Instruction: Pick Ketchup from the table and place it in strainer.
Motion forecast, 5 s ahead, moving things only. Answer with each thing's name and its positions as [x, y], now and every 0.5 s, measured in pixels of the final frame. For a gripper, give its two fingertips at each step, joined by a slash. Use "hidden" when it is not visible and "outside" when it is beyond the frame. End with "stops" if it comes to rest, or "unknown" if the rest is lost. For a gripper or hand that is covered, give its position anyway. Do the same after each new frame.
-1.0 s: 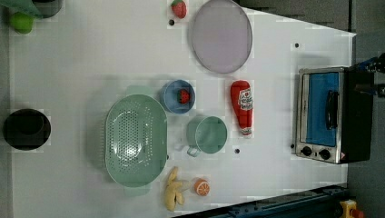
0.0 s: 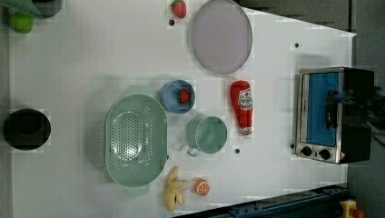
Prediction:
red plush ketchup bottle: [242, 105] [242, 105] [242, 105] [242, 105] [244, 104] [270, 108] [271, 109] [253, 111] [186, 135] [145, 148] [134, 139]
black two-finger gripper: [328, 99]/[342, 95] [285, 103]/[306, 100] [256, 103]/[278, 103] [238, 107]/[260, 107] [236, 109]/[253, 109] [260, 112]/[278, 112] [260, 114]/[279, 115] [239, 118]/[260, 120] [171, 141]/[192, 143] [130, 151]/[150, 153] [136, 134]/[161, 135]

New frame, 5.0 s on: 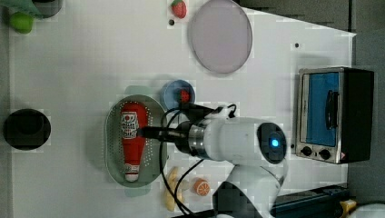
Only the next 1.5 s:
black two-finger gripper: [137, 132]/[162, 134] [195, 119]/[221, 123] [276, 100]/[294, 101] [357, 81]/[367, 79]

